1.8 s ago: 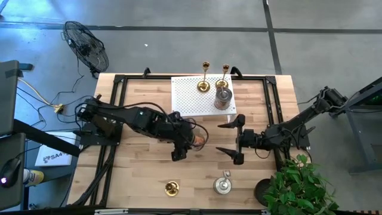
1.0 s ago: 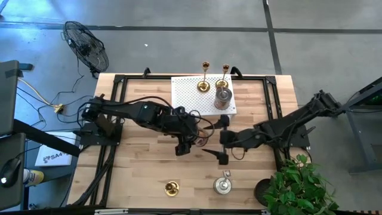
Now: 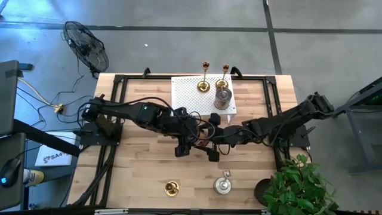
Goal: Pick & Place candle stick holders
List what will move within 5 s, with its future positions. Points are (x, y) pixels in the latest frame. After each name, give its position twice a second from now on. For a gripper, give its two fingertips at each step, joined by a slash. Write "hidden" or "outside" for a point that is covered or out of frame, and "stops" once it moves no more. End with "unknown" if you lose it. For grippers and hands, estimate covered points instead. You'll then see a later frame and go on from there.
silver metal cup-shaped holder with handle: (202, 139) (202, 139) (201, 131) (200, 118) (198, 105) (194, 99) (193, 98) (197, 96) (199, 95) (198, 97) (197, 100)
robot's left gripper: (194, 126)/(195, 143) (194, 127)/(195, 144) (189, 123)/(190, 143) (169, 117)/(174, 136) (163, 130)/(167, 151) (155, 145)/(156, 168) (149, 152)/(150, 176) (150, 151)/(153, 174) (151, 148)/(156, 171) stops
robot's right gripper: (194, 147)/(195, 130) (195, 147)/(196, 131) (198, 146)/(199, 129) (197, 136)/(203, 120) (192, 113)/(202, 99) (188, 104)/(200, 93) (187, 102)/(200, 93) (191, 98)/(205, 91) (192, 98)/(206, 92) (190, 102)/(204, 96) (190, 104)/(204, 98)

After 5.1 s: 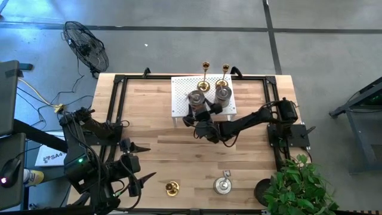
robot's right gripper: (189, 104)/(203, 98) (189, 106)/(204, 99) (189, 106)/(203, 99) (189, 104)/(204, 98) (189, 103)/(204, 97) (189, 101)/(204, 95) (188, 100)/(203, 93) (187, 100)/(203, 94) (188, 99)/(205, 92) (191, 103)/(208, 92) (205, 146)/(218, 128)

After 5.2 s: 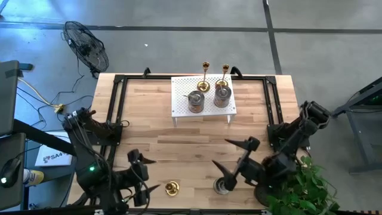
brass candlestick holder: (172, 189) (172, 189) (172, 189) (172, 189) (172, 189) (173, 189) (174, 189) (174, 189) (173, 187) (173, 186) (177, 166)
robot's left gripper: (156, 162)/(160, 184) (161, 191)/(160, 214) (161, 173)/(166, 192) (161, 173)/(168, 190) (165, 171)/(170, 189) (167, 173)/(172, 191) (168, 175)/(173, 192) (170, 177)/(174, 191) (170, 180)/(173, 188) (170, 181)/(172, 187) (168, 166)/(170, 173)
robot's right gripper: (213, 159)/(225, 139) (216, 168)/(226, 148) (214, 172)/(223, 152) stops

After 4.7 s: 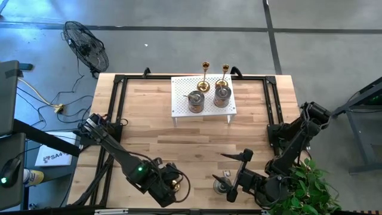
brass candlestick holder: (173, 186) (179, 153) (177, 106) (176, 92) (175, 87) (174, 82) (177, 77) (180, 81) stops
robot's left gripper: (170, 180)/(172, 186) (172, 151)/(174, 157) (171, 102)/(173, 108) (169, 65)/(172, 71) (164, 61)/(167, 65) (169, 71)/(172, 76) (174, 67)/(177, 71) (179, 71)/(181, 75) (176, 71)/(180, 77) (173, 69)/(177, 75) (163, 69)/(168, 75)
robot's right gripper: (213, 175)/(221, 155) (214, 173)/(223, 153) (216, 163)/(227, 145) (220, 150)/(231, 132) (223, 145)/(234, 126) (220, 141)/(231, 123) stops

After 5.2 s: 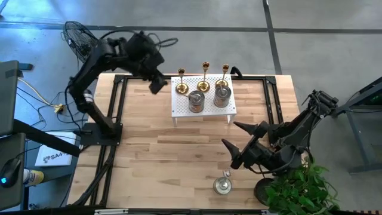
robot's left gripper: (164, 77)/(168, 84) (165, 107)/(168, 116) (174, 131)/(176, 140) (186, 154)/(187, 163) (185, 158)/(187, 167) (184, 159)/(185, 167) stops
robot's right gripper: (223, 139)/(234, 122) (250, 118)/(262, 98) (268, 131)/(264, 111) (252, 153)/(248, 135) (240, 167)/(235, 149) (230, 185)/(226, 167) (229, 191)/(225, 172) (226, 190)/(222, 169) (222, 197)/(217, 176) (224, 201)/(216, 181) (231, 194)/(224, 176)

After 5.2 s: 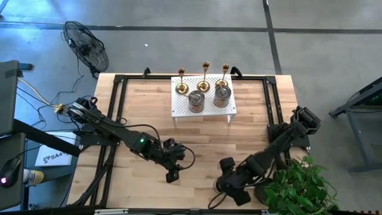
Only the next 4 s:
robot's right gripper: (230, 195)/(223, 177) (230, 197)/(223, 179) (229, 193)/(222, 175) (226, 188)/(219, 171) (224, 188)/(218, 171) (223, 190)/(217, 172) (221, 190)/(216, 173) (222, 190)/(218, 174) (223, 195)/(218, 180)

